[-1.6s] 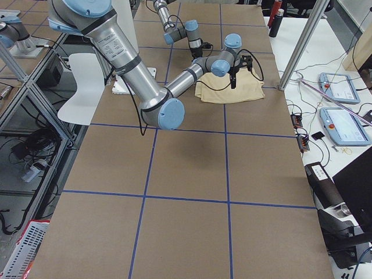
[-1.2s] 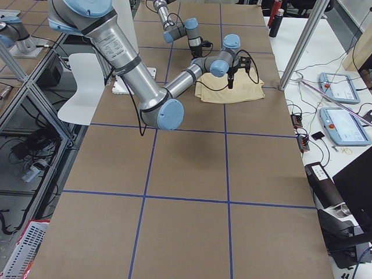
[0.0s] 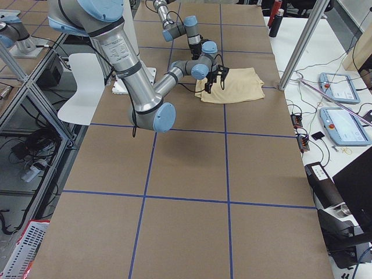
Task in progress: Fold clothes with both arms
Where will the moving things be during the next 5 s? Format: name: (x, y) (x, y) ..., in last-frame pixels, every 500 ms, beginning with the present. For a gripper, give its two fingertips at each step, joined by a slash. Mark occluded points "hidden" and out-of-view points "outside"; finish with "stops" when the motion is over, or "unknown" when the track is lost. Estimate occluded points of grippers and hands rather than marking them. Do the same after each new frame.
robot's right gripper: (213, 85)/(207, 94) (209, 89)/(201, 97) (205, 90)/(197, 97) (204, 90)/(196, 97) (204, 90)/(196, 97) (205, 90)/(197, 97) (204, 90)/(197, 97) (203, 91)/(197, 97) stops

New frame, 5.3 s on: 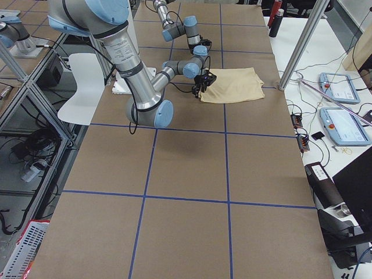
pale yellow shirt: (230, 85) (230, 85) (230, 85) (227, 85) (220, 86) (208, 85) (203, 84) (206, 84) (209, 83) (212, 83) (214, 83)
robot's left gripper: (200, 71)/(201, 72) (200, 72)/(201, 72) (200, 72)/(201, 72) (200, 71)/(200, 72) (197, 73)/(197, 73) (176, 75)/(176, 76) (169, 74)/(169, 74) (180, 68)/(180, 68) (193, 60)/(194, 60) (208, 56)/(208, 57) (214, 61)/(214, 61)
robot's right gripper: (202, 93)/(197, 98) (203, 92)/(199, 96) (201, 94)/(201, 94) (200, 92)/(200, 92) (192, 90)/(192, 90) (181, 86)/(181, 86) (175, 84)/(175, 84) (186, 81)/(186, 81) (204, 78)/(204, 78) (222, 77)/(222, 77) (230, 76)/(230, 76)

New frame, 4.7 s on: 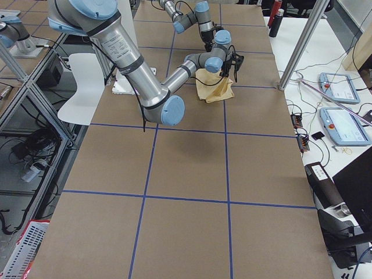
robot's left gripper: (212, 60)/(212, 60) (215, 61)/(215, 61) (215, 61)/(216, 61) (216, 62)/(216, 62) (216, 62)/(216, 62) (216, 58)/(221, 59) (222, 49)/(226, 52) (226, 43)/(229, 46) (226, 42)/(230, 45) (226, 42)/(230, 45) (229, 39)/(232, 42)
robot's right gripper: (226, 77)/(226, 77) (231, 77)/(231, 77) (231, 79)/(231, 79) (228, 81)/(228, 81) (228, 80)/(227, 81) (231, 74)/(227, 83) (227, 71)/(223, 82) (212, 76)/(213, 85) (212, 76)/(215, 84) (221, 74)/(224, 81) (233, 73)/(236, 81)

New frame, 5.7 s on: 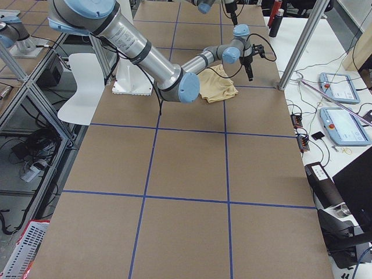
robot's left gripper: (237, 21)/(237, 26) (242, 7)/(241, 12) (243, 4)/(242, 10) (239, 3)/(237, 9) outside/(230, 2) outside/(221, 1) outside/(214, 1) outside/(212, 1) stops
robot's right gripper: (251, 73)/(254, 82) (258, 91)/(261, 103) (253, 122)/(255, 136) (257, 141)/(257, 156) (251, 151)/(251, 170) (222, 163)/(220, 183) (208, 173)/(206, 194) (207, 180)/(205, 201) (210, 182)/(208, 203) stops

